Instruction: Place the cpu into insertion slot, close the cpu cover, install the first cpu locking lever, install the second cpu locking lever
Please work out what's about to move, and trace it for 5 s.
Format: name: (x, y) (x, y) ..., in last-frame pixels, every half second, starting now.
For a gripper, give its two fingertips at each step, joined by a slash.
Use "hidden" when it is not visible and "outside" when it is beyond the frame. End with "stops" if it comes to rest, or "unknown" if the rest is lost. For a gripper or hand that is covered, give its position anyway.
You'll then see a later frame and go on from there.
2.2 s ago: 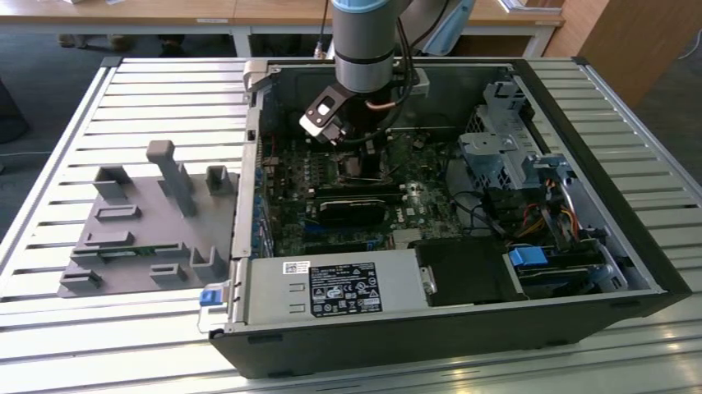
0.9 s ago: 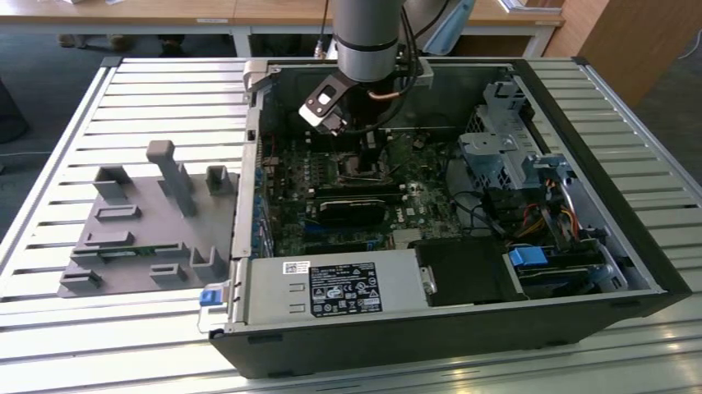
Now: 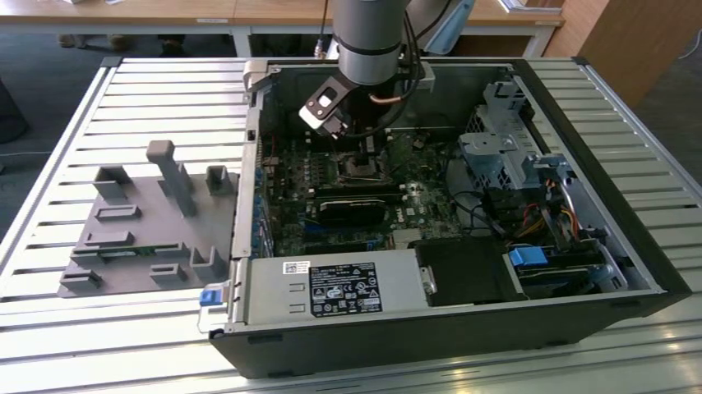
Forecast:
gripper: (361, 171)/(360, 168) (361, 169)/(360, 169) (360, 168)/(360, 168) (360, 168)/(360, 168) (361, 168)/(360, 167) (361, 166)/(361, 166) (361, 163)/(361, 163) (361, 161)/(361, 160) (362, 157)/(362, 157) stops

